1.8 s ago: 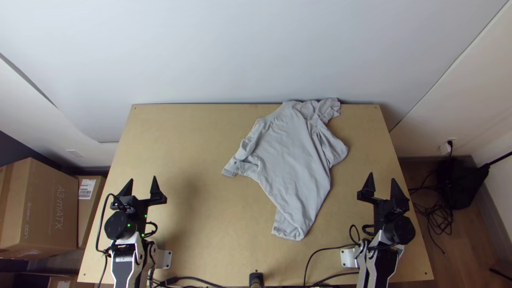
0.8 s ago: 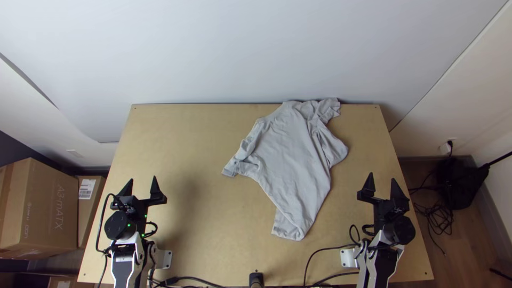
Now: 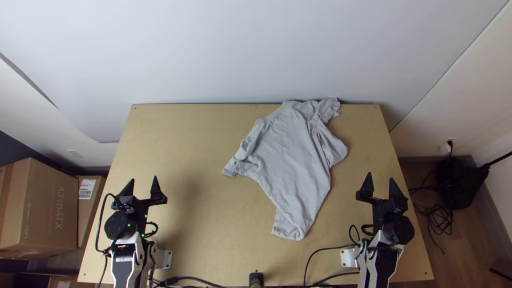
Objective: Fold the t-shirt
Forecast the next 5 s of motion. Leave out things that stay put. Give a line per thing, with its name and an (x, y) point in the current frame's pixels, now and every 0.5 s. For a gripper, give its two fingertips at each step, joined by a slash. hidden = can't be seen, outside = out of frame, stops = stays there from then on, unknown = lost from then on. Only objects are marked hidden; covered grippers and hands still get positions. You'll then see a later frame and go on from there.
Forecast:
robot's left gripper: (135, 178)/(160, 177) (137, 177)/(162, 176) (135, 156)/(162, 158) (135, 148)/(163, 151) (134, 165)/(161, 168) (127, 168)/(156, 171) (128, 169)/(157, 172) (128, 168)/(157, 172) (128, 168)/(157, 171) (130, 169)/(158, 173) (167, 179)/(188, 195)
robot's right gripper: (369, 171)/(392, 178) (378, 164)/(404, 169) (382, 133)/(411, 137) (353, 83)/(383, 83) (280, 88)/(306, 85) (240, 117)/(262, 118) (228, 132)/(248, 135) (236, 137)/(254, 143) (237, 139)/(254, 146) (238, 143)/(255, 150) (244, 132)/(263, 140)

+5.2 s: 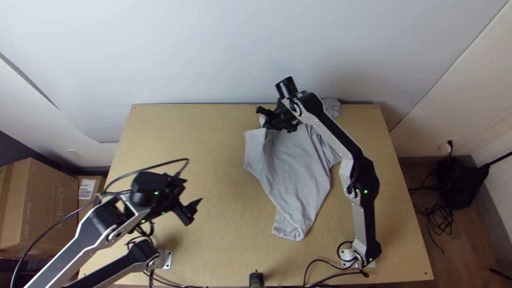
light grey t-shirt: (295, 157) (302, 157) (306, 157) (308, 157) (308, 156) (308, 152) (295, 135) (270, 101) (258, 64) (272, 179) (270, 211)
robot's left gripper: (188, 181)/(204, 202) (230, 197)/(237, 222) (259, 212)/(263, 236) (273, 218)/(277, 243) (276, 221)/(279, 246) (266, 188)/(277, 209) (200, 135)/(220, 145) (138, 98)/(165, 100) (33, 40)/(77, 34) outside (75, 144)/(107, 137)
robot's right gripper: (254, 121)/(272, 130) (278, 121)/(296, 131) (289, 119)/(307, 130) (296, 117)/(314, 129) (298, 116)/(316, 128) (315, 120)/(332, 133) (339, 90)/(360, 99) (357, 41)/(383, 47) outside outside (390, 108)/(423, 99)

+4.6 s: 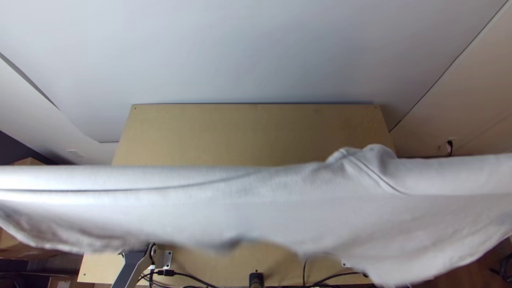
light grey t-shirt: (276, 210) (268, 212) (261, 210) (260, 194) (258, 178) (255, 169) stops
robot's left gripper: outside (108, 153)/(136, 147) (163, 162)/(182, 157) (169, 143)/(186, 138) (172, 123)/(189, 118) (171, 111)/(188, 105) (165, 104)/(182, 96) (152, 115)/(172, 107) (147, 129)/(168, 123) (145, 133)/(166, 127) (152, 183)/(173, 183)
robot's right gripper: outside (357, 122)/(385, 116) (318, 141)/(338, 141) (310, 121)/(328, 122) (305, 107)/(323, 108) (306, 95)/(322, 99) (337, 88)/(350, 102) (344, 148)/(357, 165) (327, 195)/(346, 205) (320, 195)/(338, 202) (318, 196)/(337, 202)

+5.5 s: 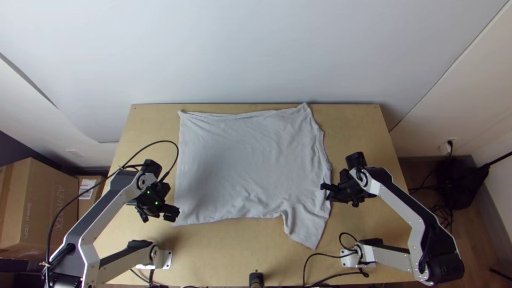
light grey t-shirt: (254, 168) (254, 168) (254, 162) (253, 153) (251, 139) (242, 106) (249, 94) (255, 135) (243, 202) (253, 208) (252, 194)
robot's left gripper: (158, 217)/(178, 222) (162, 218)/(182, 224) (167, 220)/(186, 227) (164, 195)/(184, 197) (156, 154)/(156, 154) (124, 95)/(124, 95) (54, 49)/(54, 49) outside (83, 136)/(107, 127) (156, 152)/(156, 152) (165, 137)/(165, 137)
robot's right gripper: (317, 195)/(337, 202) (318, 195)/(337, 201) (318, 194)/(337, 201) (326, 185)/(346, 191) (332, 136)/(354, 141) (344, 73)/(369, 78) (373, 25)/(409, 25) outside (369, 118)/(400, 114) (318, 139)/(339, 139) (312, 122)/(330, 125)

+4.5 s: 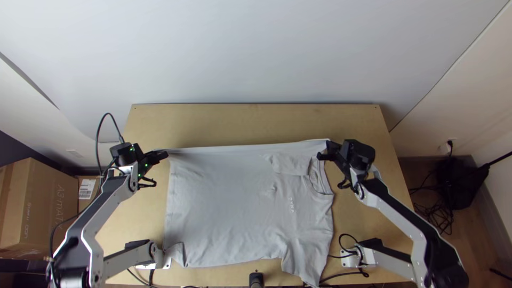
light grey t-shirt: (253, 208) (252, 194) (253, 174) (253, 167) (253, 168) (253, 171) (252, 173) stops
robot's left gripper: (156, 152)/(156, 152) (165, 137)/(165, 137) (167, 119)/(181, 114) (176, 113)/(176, 113) (177, 123)/(177, 123) (172, 127)/(172, 127) (171, 132)/(171, 132) (168, 147)/(183, 141) (163, 151)/(181, 145) (155, 151)/(176, 148) (157, 167)/(179, 169)
robot's right gripper: (318, 139)/(339, 139) (312, 122)/(330, 125) (314, 108)/(331, 112) (314, 105)/(331, 111) (315, 108)/(332, 115) (317, 116)/(334, 123) (317, 126)/(334, 133) (318, 138)/(335, 145) (320, 142)/(338, 149) (336, 147)/(355, 155) (315, 197)/(334, 207)

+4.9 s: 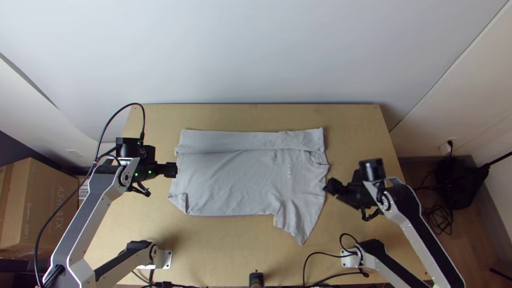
robot's left gripper: (158, 167)/(180, 168) (156, 167)/(178, 169) (156, 169)/(179, 171) (159, 186)/(180, 195) (160, 197)/(181, 206) (171, 192)/(192, 200) (173, 193)/(194, 201) (173, 195)/(194, 203) (168, 195)/(188, 203) (157, 193)/(179, 198) (151, 193)/(174, 196)
robot's right gripper: (320, 186)/(338, 197) (306, 221)/(327, 226) (301, 224)/(323, 228) (295, 227)/(316, 228) (295, 227)/(316, 228) (295, 227)/(316, 227) (295, 226)/(316, 227) (295, 224)/(315, 225) (296, 220)/(317, 222) (305, 207)/(325, 211) (313, 193)/(334, 196)

